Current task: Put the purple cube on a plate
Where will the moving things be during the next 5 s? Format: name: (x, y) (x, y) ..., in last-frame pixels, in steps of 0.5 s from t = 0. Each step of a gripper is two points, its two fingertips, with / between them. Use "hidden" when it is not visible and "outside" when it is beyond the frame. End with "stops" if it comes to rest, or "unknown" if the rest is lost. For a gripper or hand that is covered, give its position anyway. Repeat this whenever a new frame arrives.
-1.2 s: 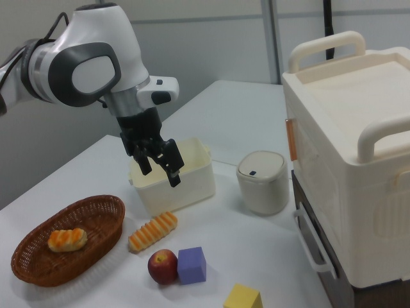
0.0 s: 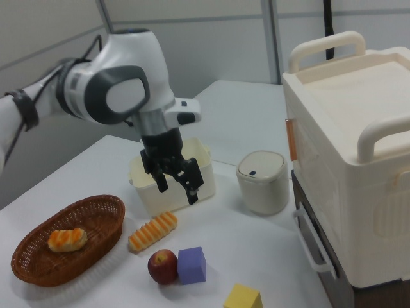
purple cube: (192, 266) (192, 266) (192, 266) (193, 267) (194, 269) (205, 276) (240, 297) hidden hidden hidden hidden
gripper: (193, 203)/(166, 192) (191, 225)/(163, 216) (196, 252)/(169, 243) (204, 264)/(177, 257) (203, 268)/(183, 262) (212, 265)/(194, 259) (255, 287)/(233, 278) outside outside outside outside/(243, 290)

